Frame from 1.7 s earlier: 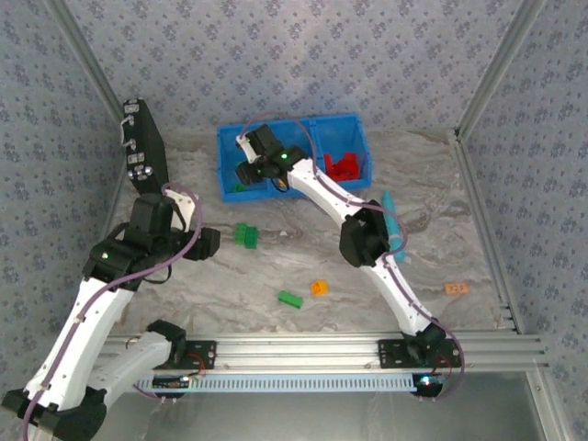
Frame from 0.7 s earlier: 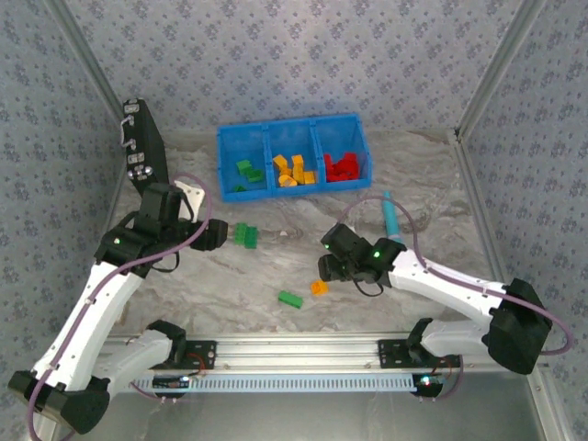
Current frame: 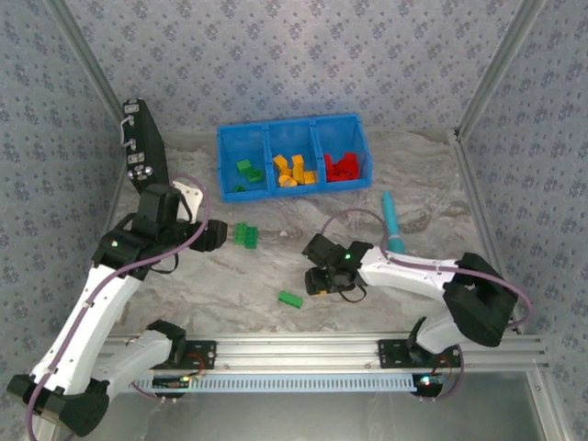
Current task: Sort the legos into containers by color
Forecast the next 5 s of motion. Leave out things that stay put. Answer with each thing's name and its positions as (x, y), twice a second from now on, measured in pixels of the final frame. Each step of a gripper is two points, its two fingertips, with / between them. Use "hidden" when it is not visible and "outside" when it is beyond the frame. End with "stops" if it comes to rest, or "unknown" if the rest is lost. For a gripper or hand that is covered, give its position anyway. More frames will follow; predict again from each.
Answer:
orange lego brick: (319, 288) hidden hidden hidden hidden hidden (291, 164) stops
green lego brick: (290, 299) (290, 299) (290, 299) (290, 299) (290, 299) (290, 299) (290, 299) (290, 299) (290, 299) (285, 281) (272, 238)
robot's left gripper: (196, 222)/(223, 227) (194, 224)/(221, 230) (193, 226)/(220, 232) (191, 226)/(218, 232) (196, 244)/(221, 241) (233, 286)/(252, 270) (274, 299)/(295, 282) (286, 300)/(304, 285) (286, 299)/(297, 289) (281, 294)/(287, 289) (251, 202)/(258, 199)
robot's right gripper: (313, 285)/(334, 283) (312, 289)/(332, 286) (318, 289)/(329, 287) (304, 213)/(314, 211) (282, 168)/(292, 166) (287, 170)/(302, 166) (318, 162)/(336, 156) (355, 191)/(376, 185) (354, 199)/(374, 194) (355, 199)/(375, 194) (354, 204)/(374, 200)

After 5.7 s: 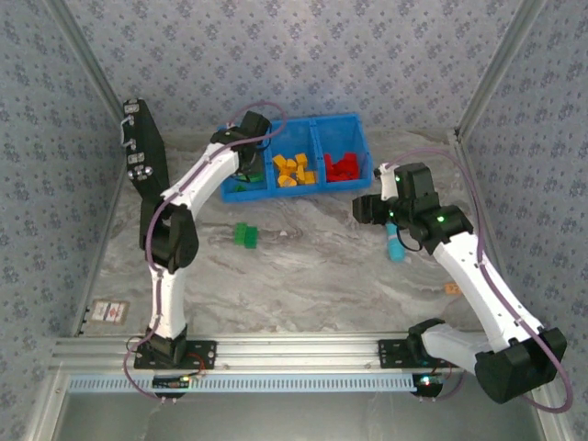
robot's left gripper: (238, 168)/(245, 167) (244, 166)/(250, 166) (237, 162)/(250, 161) (235, 179)/(249, 180) (234, 226)/(250, 228) (245, 231)/(261, 232) (245, 241)/(260, 241) (246, 241)/(260, 240) (249, 241)/(263, 241) (251, 238)/(260, 237) (252, 224)/(260, 224)
robot's right gripper: (356, 205)/(377, 202) (358, 207)/(380, 204) (353, 209)/(375, 206) (353, 208)/(374, 205) (347, 212)/(368, 208) stops

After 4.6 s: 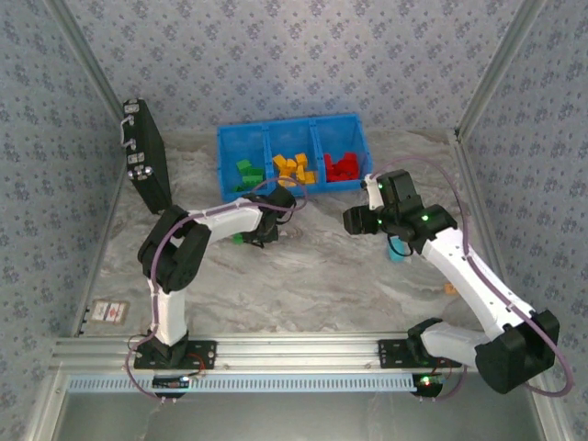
robot's left gripper: (251, 236)/(260, 236) (252, 213)/(260, 212) (241, 172)/(249, 169) (245, 172)/(255, 169) (240, 167)/(251, 164) (232, 185)/(246, 184) (214, 223)/(229, 222) (221, 230)/(236, 230) (232, 227)/(248, 229) (232, 227)/(254, 230) (244, 225)/(253, 227)
robot's right gripper: (348, 218)/(370, 214) (348, 215)/(370, 211) (347, 216)/(368, 213) (350, 217)/(371, 214) (351, 215)/(372, 213) (352, 221)/(374, 218) (346, 225)/(367, 221) (341, 227)/(362, 223) (338, 225)/(359, 221) (335, 222)/(356, 217) (330, 217)/(351, 213)

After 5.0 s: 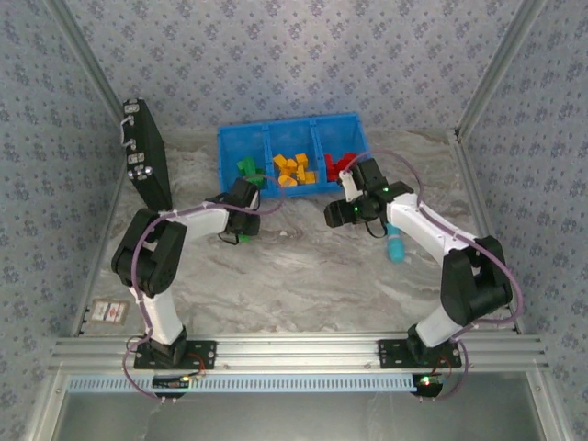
green lego brick: (244, 232) hidden hidden hidden (246, 158) stops
robot's left gripper: (244, 225)/(253, 227) (244, 217)/(253, 218) (243, 143)/(252, 143) (243, 153)/(252, 153) (243, 155)/(254, 155) (240, 151)/(253, 152) (212, 134)/(229, 136) (161, 199)/(191, 199) (147, 234)/(181, 226) (154, 227)/(187, 219) (164, 212)/(195, 208)
robot's right gripper: (330, 217)/(351, 213) (334, 219)/(357, 214) (345, 208)/(372, 204) (341, 199)/(375, 191) (334, 186)/(368, 175) (333, 188)/(367, 178) (339, 202)/(372, 190) (338, 209)/(371, 196) (335, 203)/(367, 191) (330, 208)/(362, 196) (339, 204)/(371, 195)

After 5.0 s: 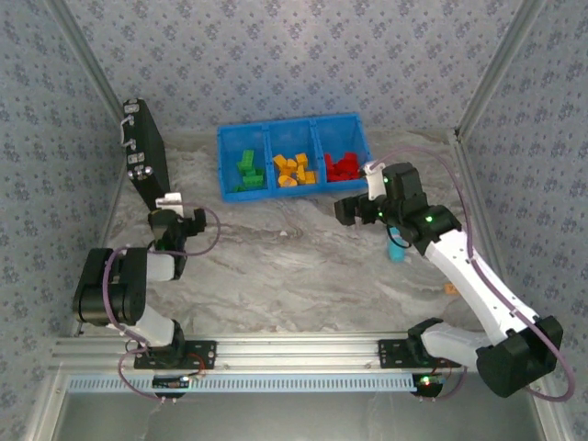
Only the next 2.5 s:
robot's right gripper: (339, 204)/(371, 195) (377, 201)/(409, 199) (393, 217)/(425, 217) (388, 217)/(419, 217) (388, 212)/(419, 211) (387, 212)/(418, 211)

